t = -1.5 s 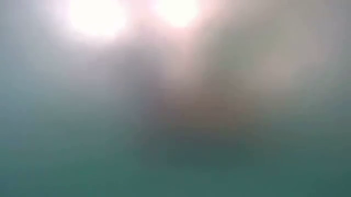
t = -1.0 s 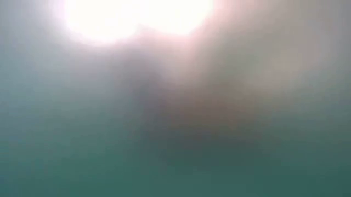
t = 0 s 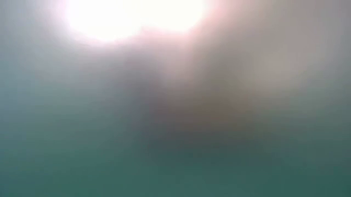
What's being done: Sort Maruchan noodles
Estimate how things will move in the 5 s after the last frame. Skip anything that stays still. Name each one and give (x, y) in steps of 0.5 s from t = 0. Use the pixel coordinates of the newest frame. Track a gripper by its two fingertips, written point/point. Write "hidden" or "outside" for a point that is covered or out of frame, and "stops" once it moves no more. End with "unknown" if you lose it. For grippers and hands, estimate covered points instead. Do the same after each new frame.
robot's left gripper: (164, 94)/(172, 90) (162, 97)/(169, 93) (156, 107)/(166, 99) (150, 112)/(161, 101) (153, 108)/(163, 97) (153, 112)/(163, 101) (167, 116)/(177, 106) (172, 109)/(181, 98) (174, 104)/(181, 92) (181, 104)/(188, 92) (185, 106)/(190, 99)
robot's right gripper: (183, 95)/(188, 98) (189, 76)/(192, 79) (201, 92)/(204, 93) (207, 105)/(208, 105) (207, 97)/(208, 98) (195, 95)/(196, 96) (200, 101)/(201, 102) (203, 105)/(205, 105) (204, 106)/(205, 106) (202, 104)/(203, 105) (201, 103)/(202, 104)

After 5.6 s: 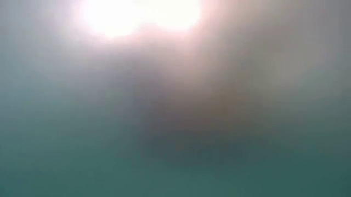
robot's left gripper: (191, 92)/(191, 91) (189, 55)/(189, 53) (158, 10)/(157, 8) (148, 43)/(147, 41) (163, 42)/(159, 26) (179, 47)/(179, 35) (173, 70)/(175, 61) (183, 59)/(186, 51) (218, 74)/(222, 65) (252, 80)/(256, 70) (253, 89)/(256, 79)
robot's right gripper: (213, 82)/(215, 85) (234, 71)/(235, 73) (242, 75)/(243, 77) (244, 75)/(244, 78) (245, 76)/(245, 79) (252, 63)/(253, 64) (283, 61)/(286, 63) (287, 69)/(294, 71) (291, 83)/(298, 84) (299, 92)/(306, 92) (288, 91)/(294, 92)

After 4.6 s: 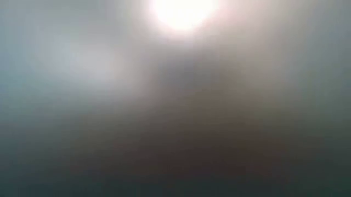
robot's left gripper: (258, 78)/(261, 68) (250, 89)/(254, 80) (245, 93)/(248, 83) (247, 93)/(250, 82) (247, 95)/(251, 85) (243, 98)/(246, 87) (242, 102)/(247, 84) (247, 99)/(252, 80) (250, 96)/(254, 77) (249, 91)/(250, 86) (247, 87)/(247, 87)
robot's right gripper: (295, 92)/(301, 92) (288, 92)/(294, 93) (284, 92)/(288, 93) (269, 89)/(273, 91) (256, 84)/(261, 86) (259, 87)/(264, 90) (262, 89)/(266, 91) (261, 89)/(264, 91) (253, 84)/(256, 86) (254, 70)/(257, 74) (275, 62)/(280, 66)

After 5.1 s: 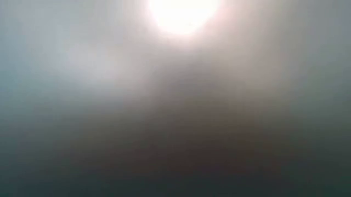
robot's left gripper: (247, 87)/(247, 87) (241, 86)/(241, 86) (239, 87)/(239, 87) (239, 87)/(239, 87) (239, 87)/(239, 87) (226, 70)/(226, 70) (209, 80)/(209, 80) (199, 56)/(199, 56) (193, 75)/(194, 66) (207, 95)/(213, 78) (215, 107)/(221, 91)
robot's right gripper: (279, 64)/(284, 68) (293, 78)/(300, 80) (277, 76)/(286, 81) (267, 81)/(275, 84) (249, 81)/(254, 90) (245, 69)/(251, 78) (244, 53)/(247, 64) stops

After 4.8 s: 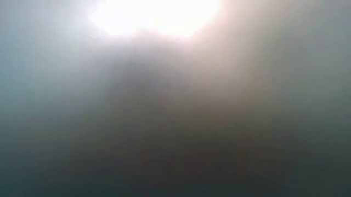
robot's left gripper: (209, 104)/(215, 89) (215, 110)/(222, 93) (216, 110)/(222, 94) (233, 94)/(237, 89) (223, 101)/(229, 101) (222, 117)/(228, 118) (222, 116)/(229, 117) (222, 116)/(229, 117) (224, 114)/(231, 113) (204, 101)/(209, 97) (185, 97)/(190, 93)
robot's right gripper: (244, 52)/(247, 64) (238, 57)/(242, 67) (248, 60)/(252, 70) (261, 73)/(265, 82) (253, 69)/(258, 78) (249, 66)/(256, 76) (239, 68)/(249, 82) (230, 78)/(241, 91) (230, 81)/(238, 90) (235, 77)/(241, 85) (255, 27)/(257, 41)

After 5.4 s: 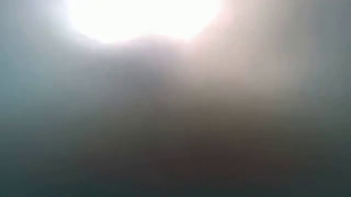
robot's right gripper: (327, 7)/(329, 23) outside outside (334, 13)/(338, 36) (267, 62)/(274, 74) (257, 83)/(266, 90) (278, 86)/(288, 90) (261, 95)/(269, 99) (226, 85)/(233, 93) (231, 80)/(237, 87) (239, 80)/(242, 86)

